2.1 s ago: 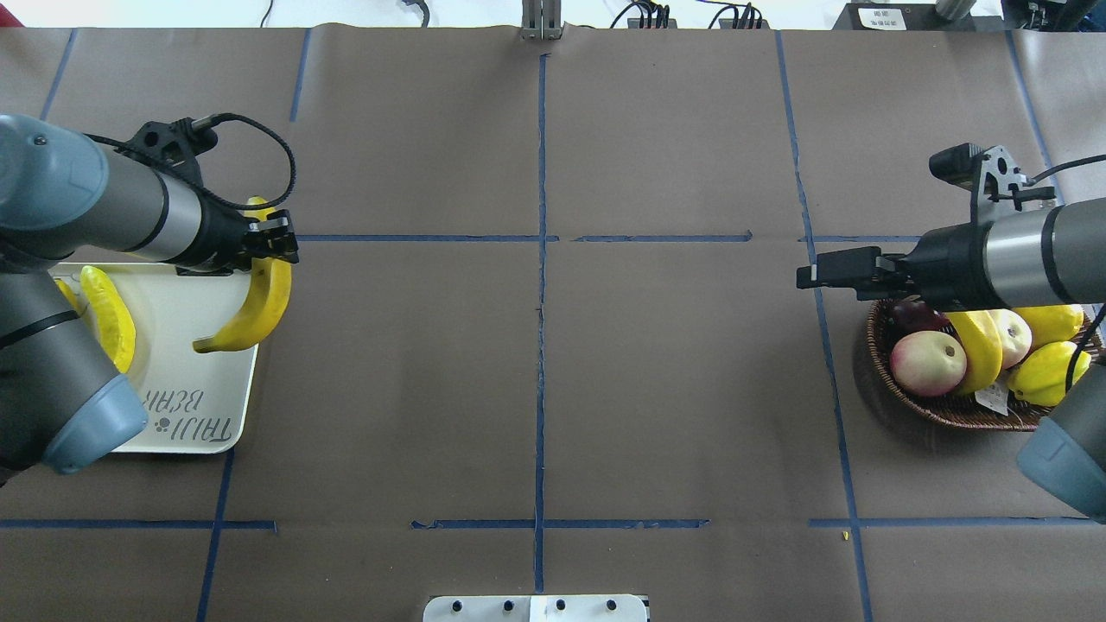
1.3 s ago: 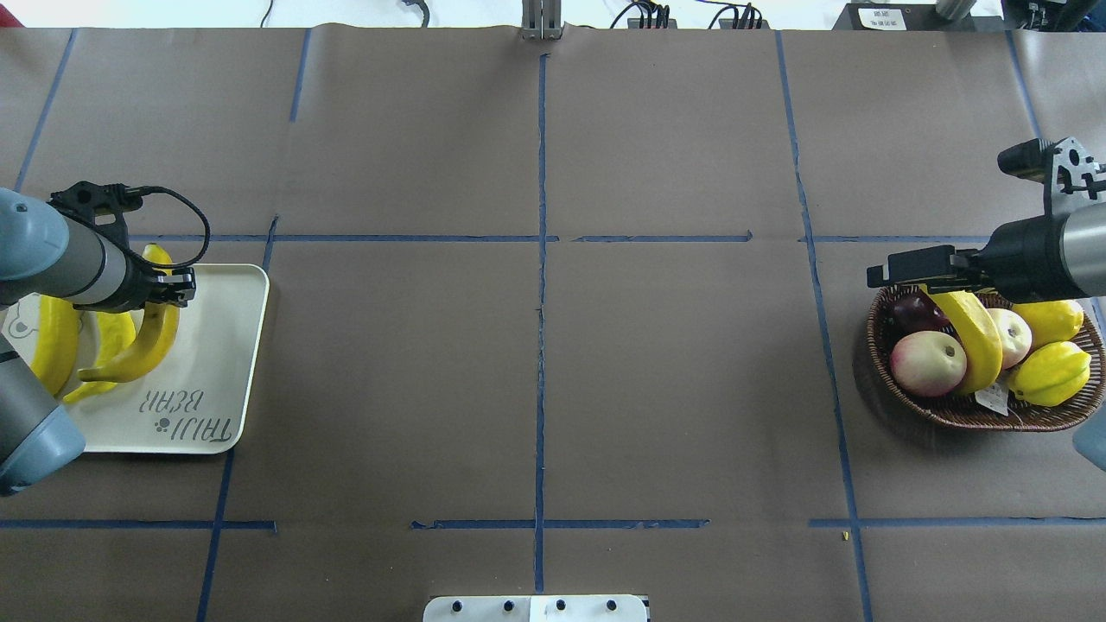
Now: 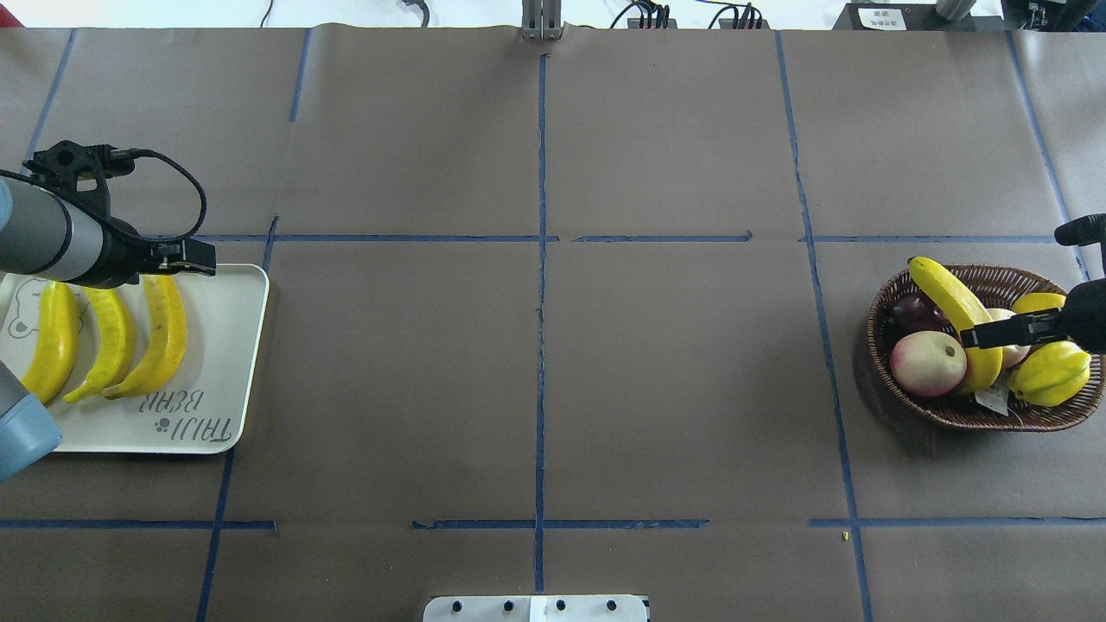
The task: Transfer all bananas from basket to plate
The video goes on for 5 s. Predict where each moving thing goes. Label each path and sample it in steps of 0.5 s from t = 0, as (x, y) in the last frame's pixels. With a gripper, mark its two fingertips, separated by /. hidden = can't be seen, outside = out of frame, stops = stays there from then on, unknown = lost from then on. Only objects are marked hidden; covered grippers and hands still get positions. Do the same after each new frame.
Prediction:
bright yellow banana: (968, 323) (968, 319) (968, 315) (987, 295) (996, 252) (905, 210) (730, 216) (615, 281) (583, 311) stops
robot's left gripper: (139, 276)/(210, 269) (142, 275)/(212, 268) (141, 274)/(212, 267) (143, 274)/(213, 266) (162, 266)/(232, 256) (287, 241)/(349, 213) (386, 235)/(437, 190) (467, 233)/(516, 184) (530, 251)/(581, 204) (551, 282)/(603, 240) (565, 301)/(616, 262)
robot's right gripper: (960, 339)/(1018, 330) (965, 349)/(1020, 338) (966, 342)/(989, 338) (981, 322)/(1001, 318) (1017, 282)/(1034, 280) (921, 215)/(938, 220) (710, 232)/(728, 241) (599, 313)/(617, 320) (572, 340)/(591, 345) stops

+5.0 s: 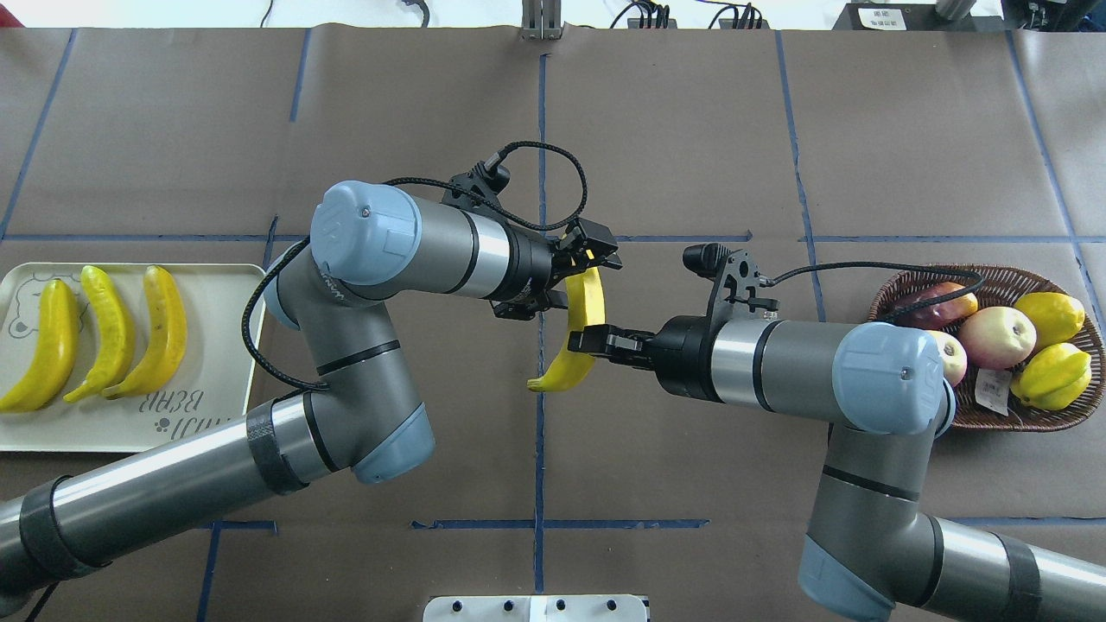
bright yellow banana: (581, 318) (580, 314) (572, 296) (448, 256) (282, 269) (201, 305) (199, 321) stops
robot's left gripper: (564, 301)/(616, 261) (587, 289)/(606, 274) (576, 268)/(594, 253) (452, 230)/(468, 215) (283, 239)/(300, 228) (193, 275)/(212, 267) (168, 296)/(221, 274) (120, 286)/(180, 270) outside outside outside
robot's right gripper: (569, 341)/(588, 346) (570, 339)/(589, 345) (563, 332)/(613, 346) (657, 306)/(706, 325) (811, 232)/(864, 247) (884, 219)/(945, 222) (932, 212)/(996, 211) (1039, 200)/outside outside outside outside

